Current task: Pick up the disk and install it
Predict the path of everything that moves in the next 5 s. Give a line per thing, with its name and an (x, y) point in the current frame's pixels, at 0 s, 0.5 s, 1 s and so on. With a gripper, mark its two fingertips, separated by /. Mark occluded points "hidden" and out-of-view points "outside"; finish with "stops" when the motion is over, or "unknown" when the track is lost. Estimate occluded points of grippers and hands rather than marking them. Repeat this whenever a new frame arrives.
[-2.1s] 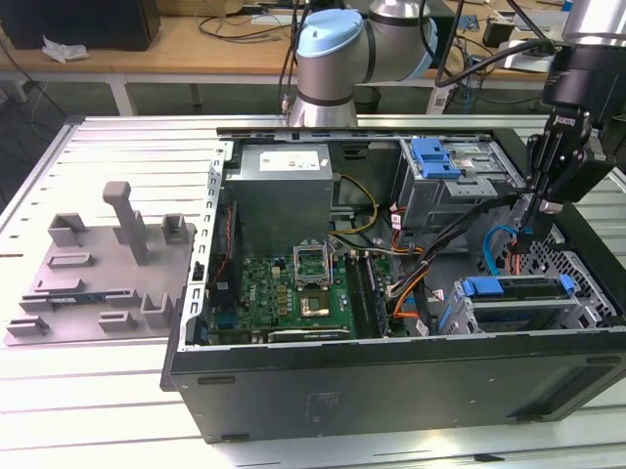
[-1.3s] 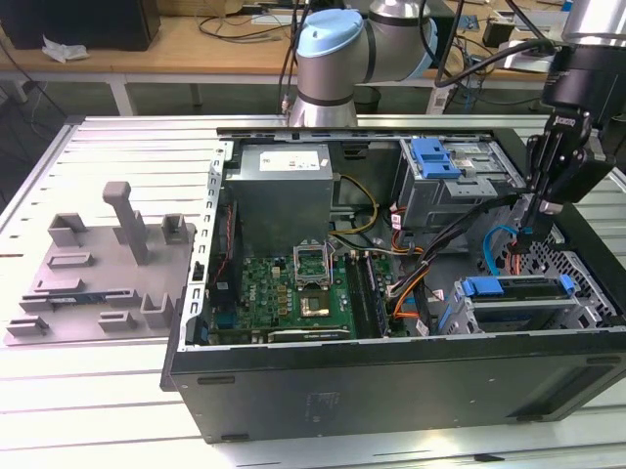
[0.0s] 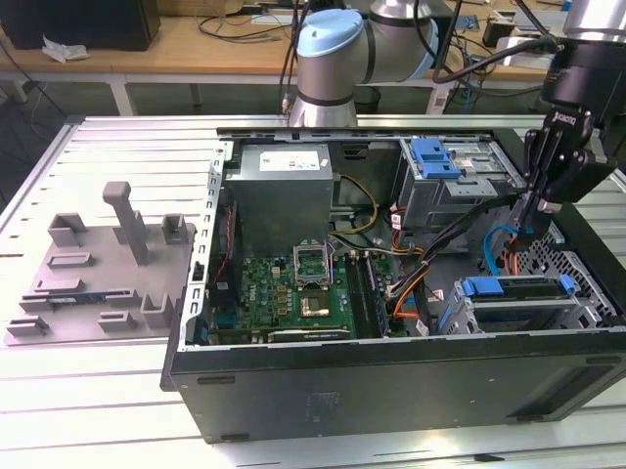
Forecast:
gripper: (532, 228)/(535, 230) (534, 234)/(536, 237) (535, 235)/(538, 238) (539, 238)/(541, 242) (541, 241)/(544, 245) (542, 243)/(544, 247) (541, 243)/(543, 247) (540, 243)/(542, 248) (539, 244)/(541, 248) (539, 248)/(541, 252) (542, 253)/(544, 258)

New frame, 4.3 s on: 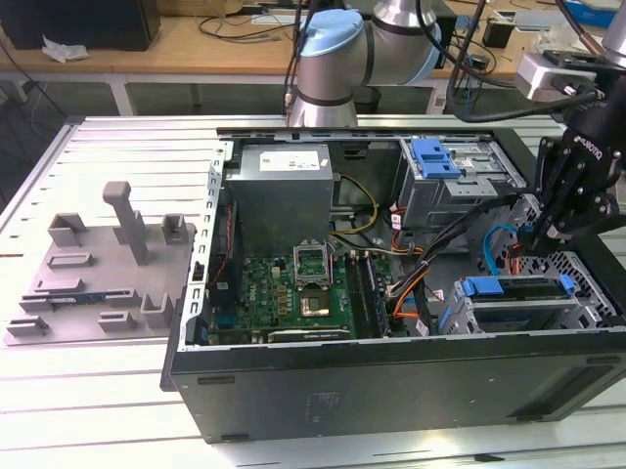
gripper: (538, 244)/(541, 249) (540, 252)/(543, 257) (544, 253)/(547, 258) (545, 255)/(548, 260) (544, 256)/(547, 261) (544, 256)/(547, 261) (544, 256)/(547, 261) (541, 256)/(544, 261) (541, 256)/(544, 261) stops

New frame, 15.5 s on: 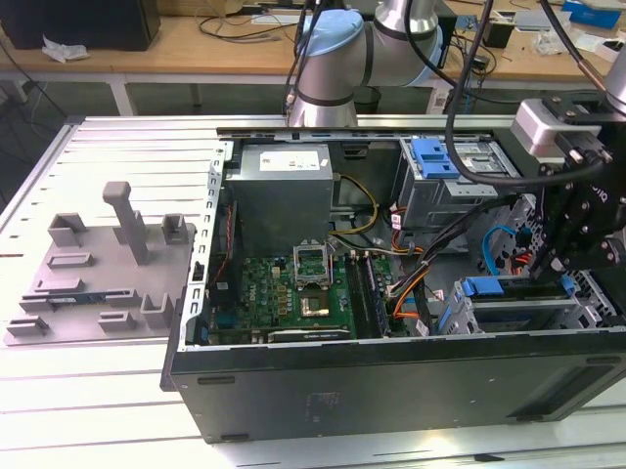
gripper: (542, 271)/(545, 276) (541, 269)/(544, 274) (541, 269)/(544, 274) (540, 269)/(543, 275) (540, 270)/(543, 275) (539, 271)/(542, 276) (538, 273)/(541, 278) (537, 274)/(540, 280) (536, 274)/(539, 280) (540, 261)/(549, 277) (545, 252)/(555, 268)

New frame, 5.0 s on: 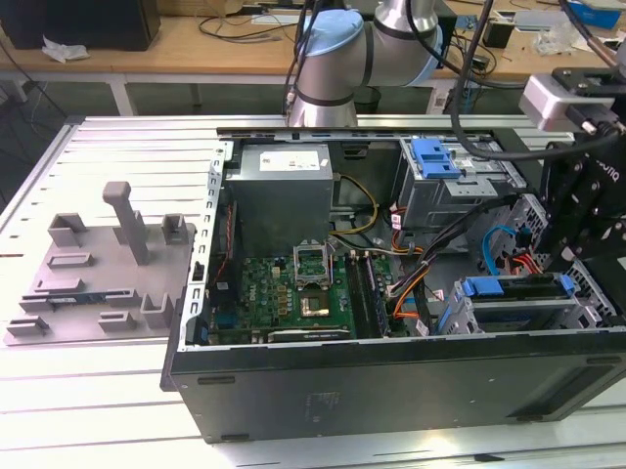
gripper: (545, 252)/(555, 268) (547, 248)/(557, 264) (547, 248)/(557, 264) (547, 248)/(557, 264) (545, 249)/(555, 265) (542, 235)/(552, 249) (549, 223)/(559, 236) (554, 221)/(566, 232) (547, 215)/(560, 226) (532, 216)/(544, 227) (526, 221)/(537, 232)

